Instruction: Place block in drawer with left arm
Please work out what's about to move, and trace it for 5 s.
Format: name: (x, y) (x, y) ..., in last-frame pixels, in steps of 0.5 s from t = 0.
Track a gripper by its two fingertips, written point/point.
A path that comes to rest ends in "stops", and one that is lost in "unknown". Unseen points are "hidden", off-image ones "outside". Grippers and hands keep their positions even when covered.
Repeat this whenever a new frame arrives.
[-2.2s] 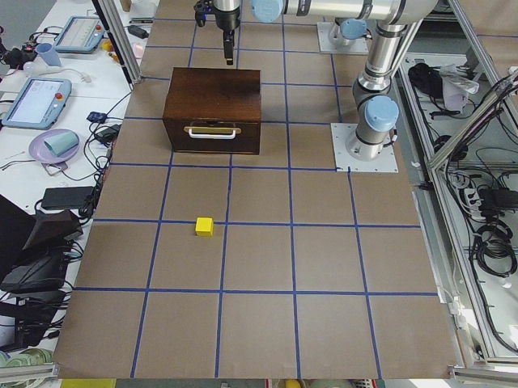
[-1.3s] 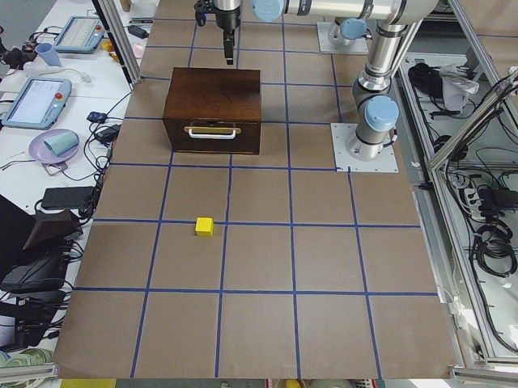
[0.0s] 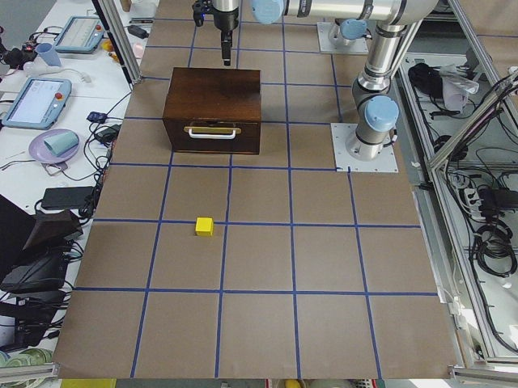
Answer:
robot's left gripper: (227, 66)/(228, 48) (220, 77)/(221, 60) (207, 111)/(207, 92) (205, 138)/(206, 117) (203, 150)/(202, 126) (204, 155)/(205, 131) (207, 157)/(210, 134) (211, 157)/(213, 135) (210, 158)/(213, 137) (209, 158)/(212, 138) (209, 162)/(212, 141)

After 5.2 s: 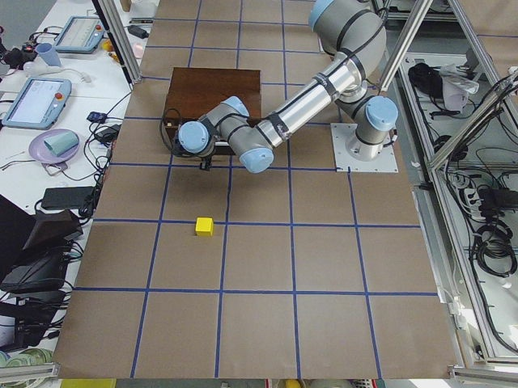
wooden drawer with white handle: (213, 118) (212, 121) (212, 125) (212, 129) (212, 132) (211, 134) (211, 137) (211, 139) stops
robot's left gripper: (209, 163)/(212, 143) (210, 166)/(212, 145) (210, 169)/(213, 149) (210, 175)/(213, 154) (212, 180)/(215, 159) (213, 181)/(216, 161) (212, 184)/(215, 163) (215, 191)/(218, 169) (215, 194)/(218, 172) (205, 210)/(208, 188) (198, 229)/(202, 207)

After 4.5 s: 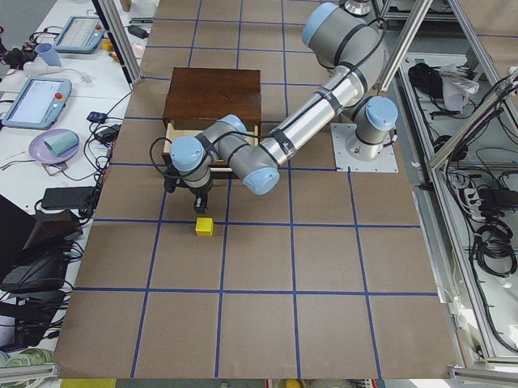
yellow block: (204, 226) (204, 226) (204, 227) (205, 228) (206, 221) (209, 204) (211, 172) (213, 144) (211, 142) stops
robot's left gripper: (205, 208)/(209, 187) (198, 228)/(201, 206) (202, 236)/(206, 215) (205, 238)/(208, 221) (204, 233)/(207, 220) (210, 215)/(212, 201) (216, 184)/(218, 170) (214, 148)/(215, 136) (213, 137)/(213, 126) (211, 148)/(211, 137) (210, 151)/(211, 139)

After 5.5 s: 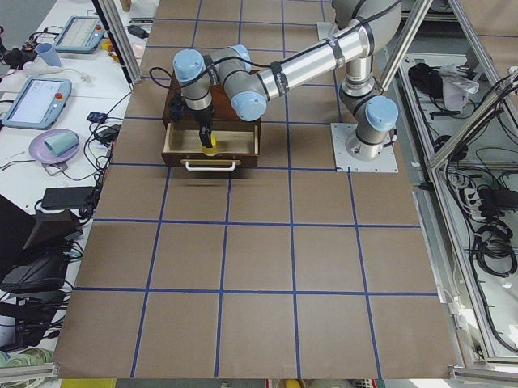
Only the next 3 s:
robot's left gripper: (210, 147)/(210, 127) (216, 128)/(216, 107) (228, 106)/(228, 85) (235, 86)/(235, 66) (238, 68)/(237, 51) (237, 67)/(235, 50) (233, 67)/(232, 50)

